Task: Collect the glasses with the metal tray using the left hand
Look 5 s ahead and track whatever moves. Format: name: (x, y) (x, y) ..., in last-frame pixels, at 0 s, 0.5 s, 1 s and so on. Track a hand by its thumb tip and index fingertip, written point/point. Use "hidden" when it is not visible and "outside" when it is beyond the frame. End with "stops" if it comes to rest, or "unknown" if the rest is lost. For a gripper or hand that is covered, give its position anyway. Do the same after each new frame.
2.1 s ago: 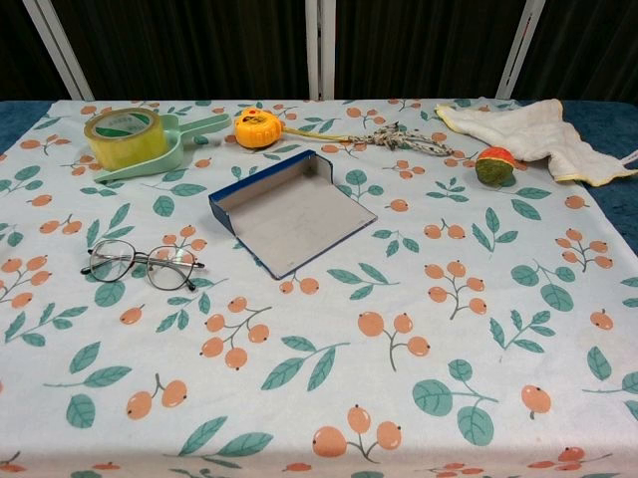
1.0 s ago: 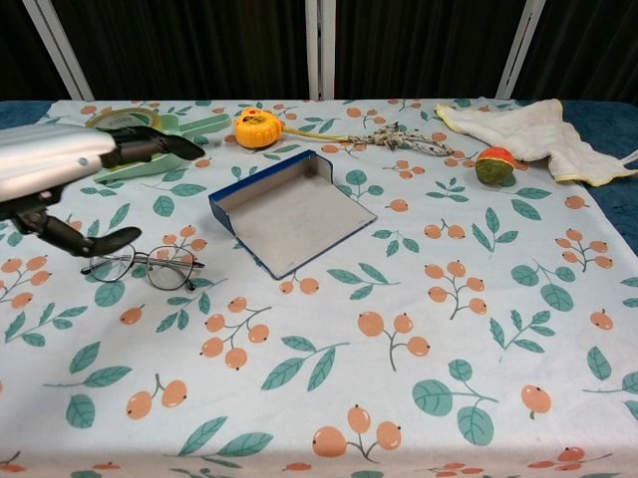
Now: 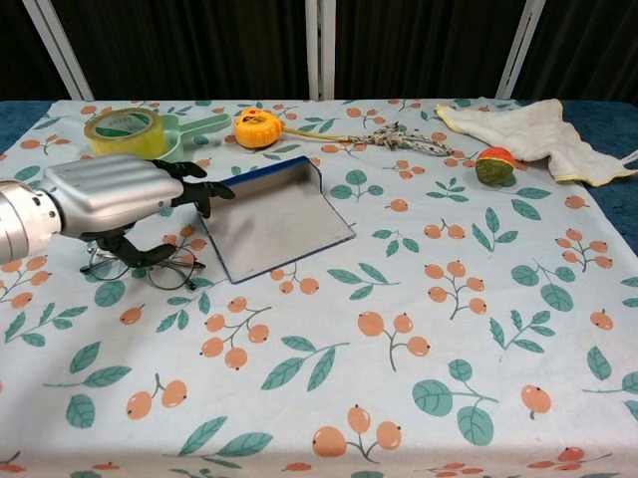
wire-rimmed glasses: (143, 265) (129, 260) (111, 254) (111, 254) (115, 253) (112, 251) (109, 250) (110, 251) (127, 227) (165, 208) (186, 200)
blue folding glasses case: (270, 218) (226, 214) (201, 206) stops
silver and black robot hand: (174, 248)/(206, 216) (141, 224)/(169, 195) (120, 215)/(146, 185) (99, 251)/(130, 213) (100, 259)/(118, 234) (103, 251)/(112, 241) (106, 247)/(110, 241) (109, 244)/(111, 239) (125, 221)/(125, 217) (163, 204)/(163, 199) (185, 197)/(185, 192)

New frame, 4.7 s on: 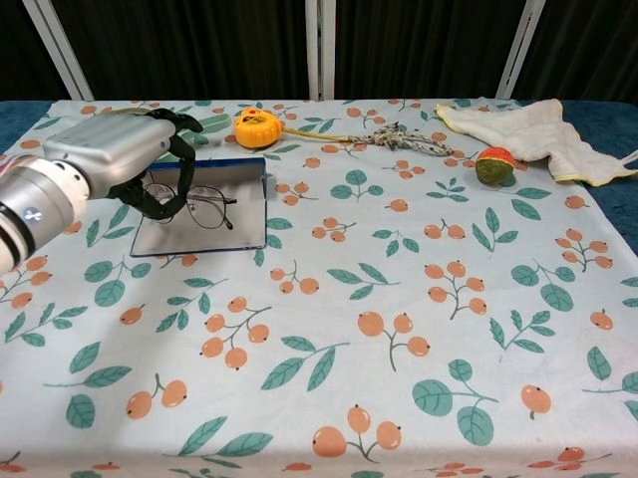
wire-rimmed glasses: (182, 204) (188, 198) (194, 190) (200, 184) (200, 184) (200, 184) (200, 184) (204, 178) (209, 173) (211, 177) (166, 220)
blue folding glasses case: (201, 206) (199, 206) (197, 206) (197, 206) (197, 206) (197, 206) (197, 204) (201, 195) (204, 184) (206, 183) (157, 217)
silver and black robot hand: (182, 201)/(182, 196) (186, 195)/(187, 190) (190, 188)/(193, 181) (195, 181)/(207, 147) (187, 220)/(213, 153) (176, 269)/(204, 215) (184, 257)/(207, 218) (182, 238)/(194, 217) (190, 214)/(196, 202) (188, 201)/(192, 192) (126, 214)/(132, 205)

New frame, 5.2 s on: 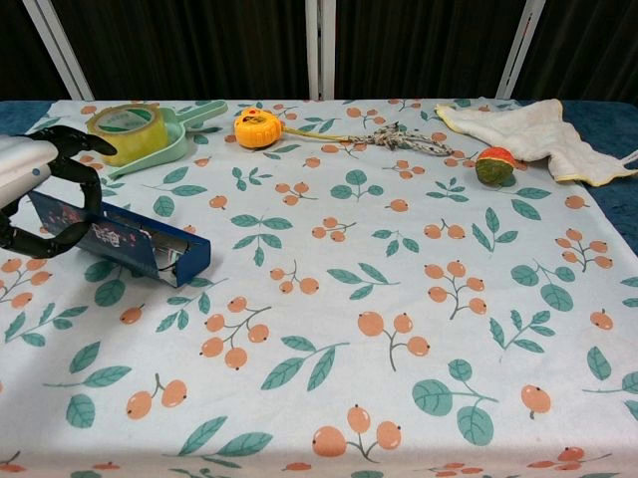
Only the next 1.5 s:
blue folding glasses case: (125, 238) (143, 240) (150, 237) (150, 237)
silver and black robot hand: (87, 225)/(94, 214) (135, 219)/(141, 207) (155, 205)/(187, 125) (87, 205)/(102, 87)

